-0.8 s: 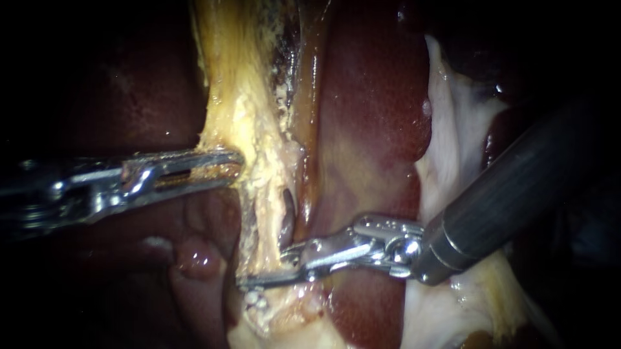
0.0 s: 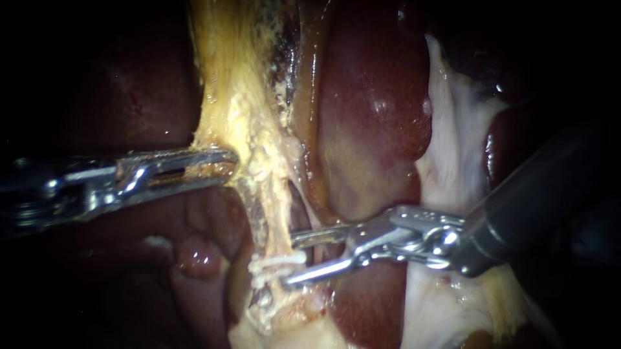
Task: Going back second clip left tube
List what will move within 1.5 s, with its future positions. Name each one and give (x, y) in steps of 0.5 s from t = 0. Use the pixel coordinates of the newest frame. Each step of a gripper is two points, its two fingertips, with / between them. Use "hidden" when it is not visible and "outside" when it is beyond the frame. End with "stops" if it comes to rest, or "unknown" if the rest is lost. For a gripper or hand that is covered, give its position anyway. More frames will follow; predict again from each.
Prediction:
yellowish gallbladder with tubes: (252, 136) (251, 136) (263, 135) (274, 134)
left gripper: (236, 156)/(233, 176) (235, 156)/(232, 176) (251, 154)/(249, 172) (268, 151)/(266, 168)
right gripper: (285, 282)/(277, 242) (358, 253)/(349, 195) (363, 245)/(354, 183) (367, 236)/(358, 171)

